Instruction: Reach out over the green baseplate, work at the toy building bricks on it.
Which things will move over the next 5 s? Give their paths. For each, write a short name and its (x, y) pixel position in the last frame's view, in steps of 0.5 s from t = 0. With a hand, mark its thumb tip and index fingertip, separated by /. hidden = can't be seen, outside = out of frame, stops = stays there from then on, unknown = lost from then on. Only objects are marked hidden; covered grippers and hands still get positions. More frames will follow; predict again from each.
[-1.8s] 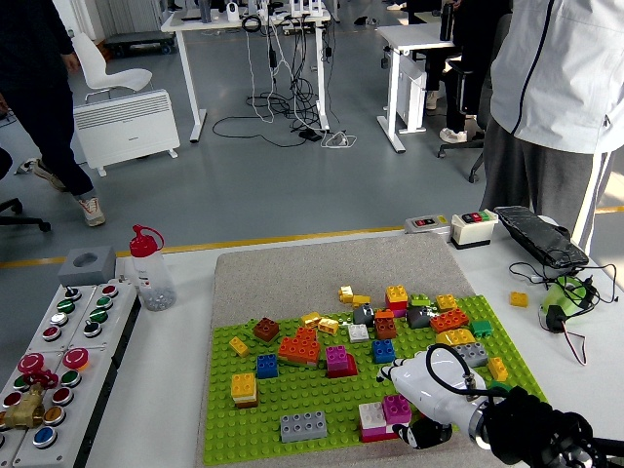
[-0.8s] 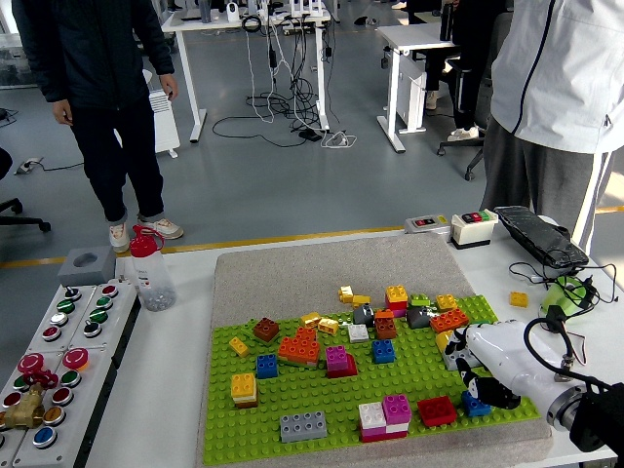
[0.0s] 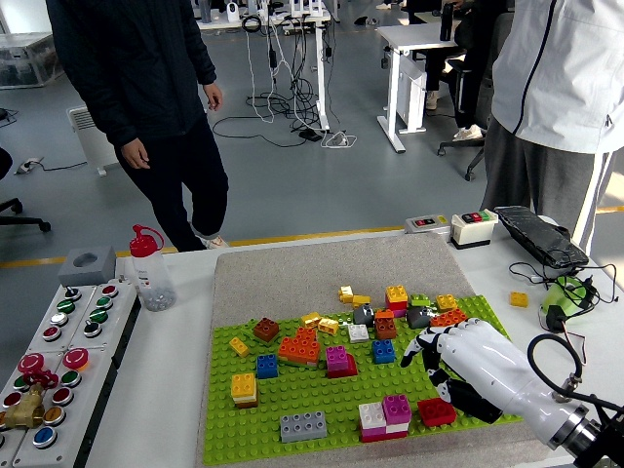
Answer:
white five-fingered robot hand: (432, 371)/(404, 365) (425, 328)/(395, 315) (393, 329)/(364, 321) (390, 330)/(364, 324) (419, 349)/(394, 341) (410, 369)/(385, 363) (409, 376)/(384, 373) (409, 384)/(383, 381) (410, 403)/(384, 396) (412, 408)/(388, 403) (417, 408)/(393, 404)
human hand on the left: (146, 160)/(148, 168) (124, 186)/(123, 194) (130, 190)/(129, 199) (94, 235)/(90, 243) (61, 274)/(56, 283) (74, 286)/(70, 293) (73, 286)/(70, 293) (73, 286)/(70, 292) (55, 299)/(50, 329) (55, 298)/(50, 330) (65, 293)/(58, 316)
human hand on the right: (211, 105)/(215, 110) (242, 148)/(245, 155) (254, 187)/(257, 196) (262, 185)/(266, 192) (228, 191)/(233, 199) (241, 190)/(244, 197) (249, 196)/(251, 203) (253, 199)/(255, 206) (252, 197)/(254, 203) (247, 192)/(250, 199) (242, 191)/(245, 198)

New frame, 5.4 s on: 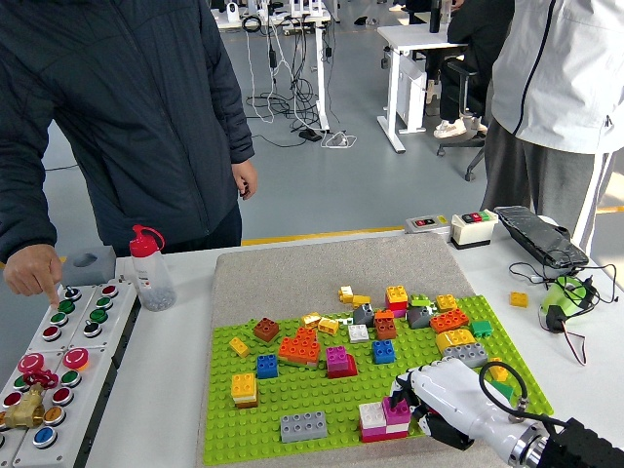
white five-fingered robot hand: (416, 409)/(392, 406) (414, 414)/(391, 409) (417, 388)/(395, 379) (450, 341)/(432, 310) (478, 328)/(465, 287) (489, 338)/(480, 298) (502, 345)/(492, 310) (500, 336)/(490, 304) (480, 320)/(469, 290) (439, 317)/(427, 288) (394, 325)/(377, 297)
human hand on the left: (59, 285)/(57, 307) (69, 279)/(63, 303) (73, 282)/(64, 304) (75, 299)/(58, 309) (76, 306)/(56, 311) (75, 308)/(57, 311) (77, 306)/(60, 309) (66, 298)/(49, 310) (67, 300)/(46, 317) (65, 302)/(44, 318) (59, 303)/(40, 318)
human hand on the right: (241, 192)/(244, 199) (241, 193)/(244, 200) (239, 190)/(242, 197) (237, 189)/(240, 196) (236, 190)/(239, 198) (235, 190)/(238, 198) (236, 189)/(239, 196) (235, 190)/(238, 198) (136, 248)/(150, 255) (80, 286)/(104, 302) (95, 304)/(118, 310)

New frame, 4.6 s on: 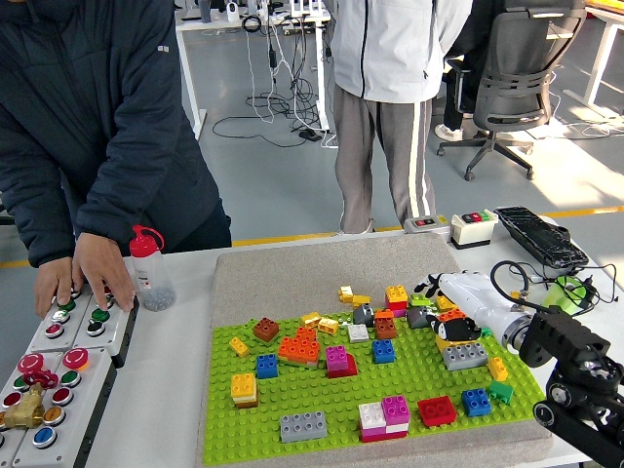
blue square toy brick: (383, 352) (383, 352) (383, 352) (383, 352) (383, 352) (383, 352) (383, 352) (383, 352) (384, 353) (380, 346) (384, 329)
white five-fingered robot hand: (429, 318)/(416, 290) (385, 327)/(367, 299) (383, 343)/(370, 318) (385, 350)/(370, 327) (390, 357)/(374, 332) (390, 361)/(375, 335) (393, 361)/(377, 336) (392, 363)/(377, 337) (388, 366)/(376, 338) (382, 358)/(373, 332) (385, 340)/(377, 313)
human hand on the left: (64, 301)/(43, 317) (58, 303)/(39, 318) (41, 280)/(36, 308) (24, 54)/(16, 53) (95, 21)/(84, 23) (163, 38)/(158, 43) (304, 23)/(302, 25) (440, 32)/(438, 36) outside outside outside
human hand on the right: (78, 290)/(103, 308) (99, 307)/(122, 311) (47, 241)/(58, 251) (181, 49)/(187, 56) outside outside outside outside outside outside outside

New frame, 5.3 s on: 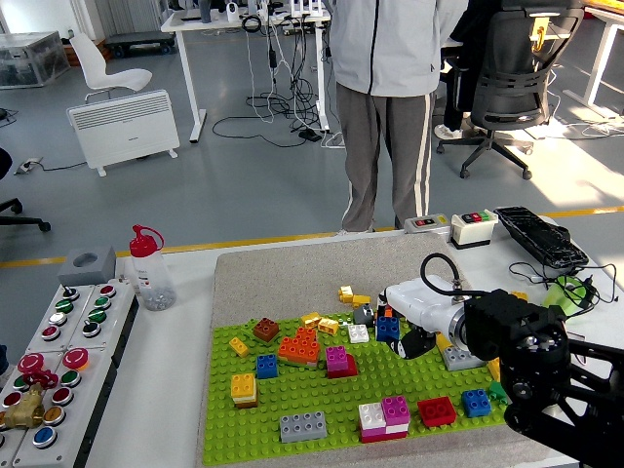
blue square toy brick: (387, 329) (359, 361) (340, 385) (339, 384) (345, 394) (357, 403) (367, 406) stops
white five-fingered robot hand: (389, 341)/(380, 313) (362, 373)/(350, 345) (343, 397)/(329, 369) (342, 396)/(328, 368) (348, 406)/(335, 378) (361, 417)/(347, 388) (371, 419)/(357, 391) (374, 420)/(361, 392) stops

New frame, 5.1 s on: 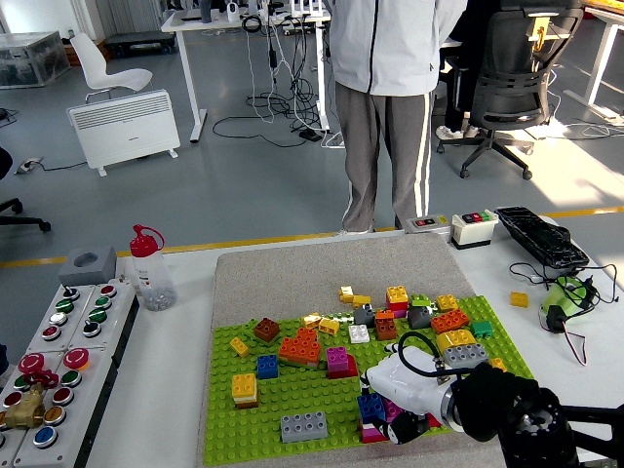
white five-fingered robot hand: (375, 421)/(365, 393) (377, 421)/(366, 393) (380, 422)/(368, 393) (381, 422)/(370, 394) (381, 425)/(367, 394) (380, 427)/(366, 393) (371, 425)/(351, 383) (373, 401)/(354, 364) (376, 369)/(362, 353) (380, 372)/(364, 376) (377, 407)/(355, 402)

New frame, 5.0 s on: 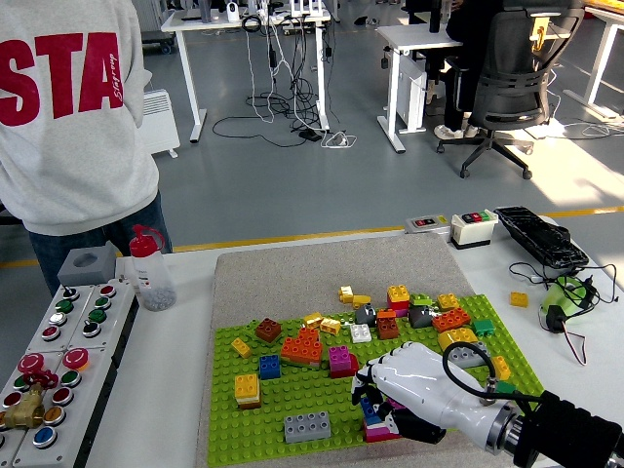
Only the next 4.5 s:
white five-fingered robot hand: (377, 407)/(355, 402) (371, 422)/(345, 417) (376, 417)/(354, 416) (381, 415)/(359, 413) (385, 414)/(366, 411) (390, 414)/(371, 409) (391, 415)/(373, 410) (391, 415)/(374, 411) (392, 413)/(374, 409) (392, 393)/(371, 388)

